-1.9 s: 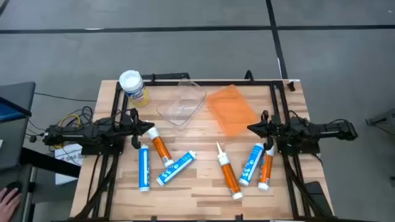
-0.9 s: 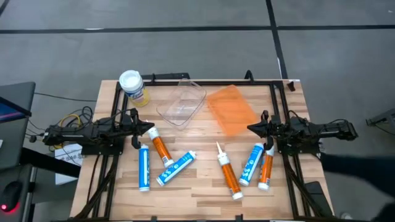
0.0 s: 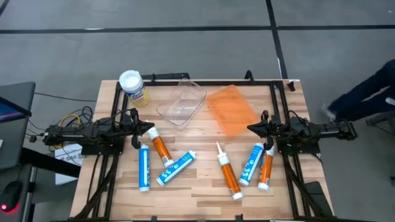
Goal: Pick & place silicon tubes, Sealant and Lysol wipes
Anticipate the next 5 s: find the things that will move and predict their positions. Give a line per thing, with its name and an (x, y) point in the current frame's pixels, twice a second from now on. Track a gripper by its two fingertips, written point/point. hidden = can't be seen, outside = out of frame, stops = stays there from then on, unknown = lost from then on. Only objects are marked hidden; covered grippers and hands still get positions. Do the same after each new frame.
orange sealant tube with white nozzle: (229, 173) (229, 173) (229, 173) (229, 173) (229, 173) (229, 173) (229, 173) (229, 172) (221, 163) (235, 107) (236, 102)
robot's right gripper: (247, 127)/(247, 127) (247, 127)/(247, 127) (251, 120)/(251, 120) (256, 118)/(256, 118) (240, 146)/(240, 146) (230, 165)/(234, 159) (220, 170)/(231, 160) (222, 172)/(231, 164) (212, 159)/(217, 155) (227, 102)/(234, 99) (228, 96)/(234, 92)

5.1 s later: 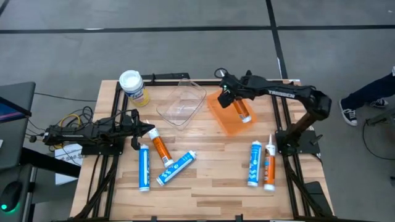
orange sealant tube with white nozzle: (270, 165) (267, 165) (267, 165) (270, 165) (270, 165) (267, 165) (268, 165) (269, 165) (269, 165) (262, 146) (255, 126)
robot's right gripper: (228, 96)/(234, 93) (228, 102)/(234, 98) (230, 102)/(237, 98) (230, 103)/(237, 98) (230, 103)/(238, 97) (243, 121)/(251, 115) (263, 160)/(274, 156) (263, 170)/(275, 170) (264, 167)/(275, 168) (266, 165)/(274, 167) (263, 153)/(272, 154)

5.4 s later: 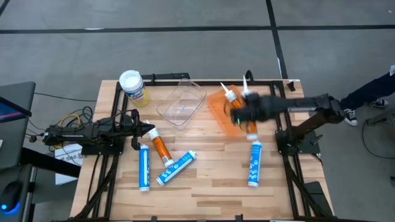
orange sealant tube with white nozzle: (249, 110) (235, 103) (226, 102) (229, 105) (231, 107) stops
robot's left gripper: (155, 127)/(155, 127) (155, 127)/(155, 127) (155, 128)/(155, 128) (155, 129)/(155, 129) (155, 129)/(155, 129) (155, 130)/(155, 130) (153, 140)/(153, 140) (159, 139)/(159, 139) (173, 148)/(173, 148) (162, 141)/(162, 141) (161, 142)/(161, 142)
robot's right gripper: (244, 113)/(252, 112) (229, 96)/(235, 92) (224, 106)/(229, 101) (227, 110)/(233, 105) (228, 111)/(235, 105) (227, 110)/(234, 104) (223, 111)/(231, 104) (230, 111)/(238, 104) (233, 112)/(240, 103) (237, 114)/(244, 105) (237, 114)/(244, 105)

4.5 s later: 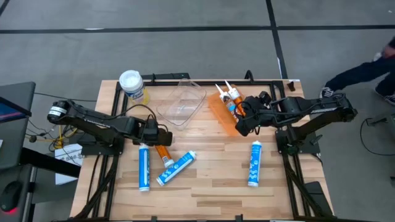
orange sealant tube with white nozzle: (160, 146) (160, 146) (160, 146) (160, 146) (160, 146) (160, 146) (160, 146) (159, 146) (161, 144) (171, 138) (186, 130)
clear plastic container: (182, 104) (182, 104) (182, 104) (182, 104) (182, 104) (182, 104) (182, 104) (182, 104) (182, 104) (190, 100) (191, 100)
robot's left gripper: (162, 141)/(162, 141) (161, 142)/(161, 142) (158, 140)/(159, 140) (156, 139)/(162, 139) (153, 139)/(164, 139) (150, 142)/(163, 141) (155, 146)/(167, 145) (155, 148)/(165, 147) (160, 145)/(167, 144) (171, 138)/(179, 139) (188, 130)/(194, 134)
robot's right gripper: (237, 114)/(244, 105) (237, 114)/(244, 105) (237, 115)/(244, 105) (237, 115)/(244, 105) (237, 115)/(244, 105) (237, 115)/(244, 105) (237, 115)/(244, 105) (236, 115)/(243, 105) (236, 115)/(243, 106) (232, 121)/(238, 111) (216, 124)/(220, 114)

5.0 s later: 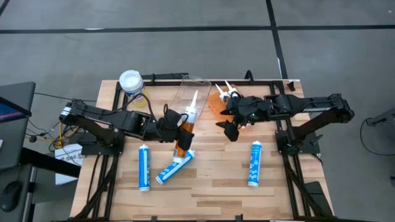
orange sealant tube with white nozzle: (186, 130) (191, 127) (193, 120) (190, 113) (189, 111) (189, 111) (189, 110) (190, 110) (189, 104) (194, 107) (201, 107)
robot's left gripper: (188, 130)/(194, 134) (194, 127)/(199, 132) (196, 119)/(201, 125) (191, 111)/(196, 116) (191, 111)/(196, 117) (190, 111)/(196, 117) (193, 113)/(198, 118) (194, 109)/(200, 114) (192, 105)/(198, 109) (198, 108)/(202, 113) (205, 109)/(209, 113)
robot's right gripper: (216, 124)/(220, 114) (207, 116)/(210, 107) (205, 108)/(207, 99) (205, 102)/(209, 95) (206, 94)/(211, 89) (206, 97)/(211, 91) (203, 95)/(208, 90) (195, 102)/(200, 96) (199, 108)/(202, 101) (197, 97)/(200, 91) (197, 95)/(201, 89)

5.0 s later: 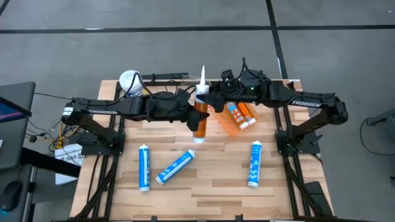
orange sealant tube with white nozzle: (201, 107) (202, 106) (211, 101) (222, 94) (227, 105) (228, 111) (229, 113) stops
robot's left gripper: (205, 109)/(209, 113) (205, 108)/(210, 112) (201, 105)/(207, 111) (185, 103)/(193, 109) (158, 101)/(169, 106) (154, 98)/(165, 104) (154, 98)/(165, 104) (154, 100)/(165, 106) (154, 101)/(165, 106) (154, 100)/(165, 106) (156, 105)/(166, 112)
robot's right gripper: (197, 95)/(201, 89) (198, 92)/(201, 88) (200, 92)/(204, 88) (215, 86)/(221, 81) (216, 97)/(222, 92) (219, 103)/(226, 98) (221, 105)/(227, 99) (221, 106)/(228, 100) (220, 107)/(226, 101) (229, 109)/(237, 104) (252, 144)/(262, 140)

